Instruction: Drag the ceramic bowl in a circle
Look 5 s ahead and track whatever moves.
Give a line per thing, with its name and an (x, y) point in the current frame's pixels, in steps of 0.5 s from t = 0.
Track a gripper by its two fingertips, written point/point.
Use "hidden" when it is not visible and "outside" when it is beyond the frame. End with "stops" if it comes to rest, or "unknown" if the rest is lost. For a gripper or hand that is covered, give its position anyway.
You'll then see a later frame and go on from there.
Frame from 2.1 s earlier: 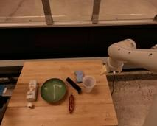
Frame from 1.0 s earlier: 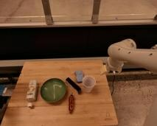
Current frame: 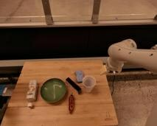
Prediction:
robot's right gripper: (101, 74)/(116, 70) (93, 74)/(108, 70) (77, 79)/(92, 72) (67, 81)/(82, 73) (67, 82)/(81, 73) (56, 82)/(69, 73) (53, 84)/(64, 75) (50, 85)/(61, 76) (51, 86)/(60, 77) (52, 86)/(61, 76) (50, 87)/(59, 77)

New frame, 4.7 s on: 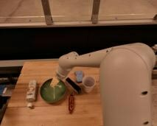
green ceramic bowl: (53, 90) (53, 90) (53, 90) (53, 91) (52, 92) (55, 94) (55, 90) (47, 88) (46, 95) (55, 97) (57, 92)
white plastic bottle: (32, 93) (32, 93) (32, 93) (32, 93) (32, 93) (32, 93) (32, 93) (30, 93) (29, 94) stops
robot's right gripper: (51, 87)/(60, 76) (50, 88)/(58, 77) (52, 88)/(60, 78) (56, 88)/(63, 80) (61, 86)/(62, 85) (63, 86)/(64, 86) (62, 81)/(63, 81) (53, 79)/(53, 78) (51, 85)/(52, 84) (62, 88)/(63, 87) (64, 83)/(64, 83)

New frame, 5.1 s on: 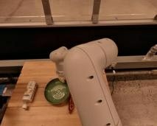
green ceramic bowl: (57, 91) (48, 88) (44, 98) (49, 103) (57, 94) (55, 90) (48, 92) (45, 98) (51, 97) (51, 92) (50, 86)
robot's right gripper: (63, 82)/(63, 81) (53, 79)/(54, 78) (48, 86)/(49, 86) (55, 93)/(55, 92) (64, 85)/(64, 84) (61, 78)/(61, 77) (52, 81)/(52, 81) (47, 89)/(48, 89) (56, 89)/(57, 88) (62, 80)/(62, 79) (54, 77)/(54, 76)

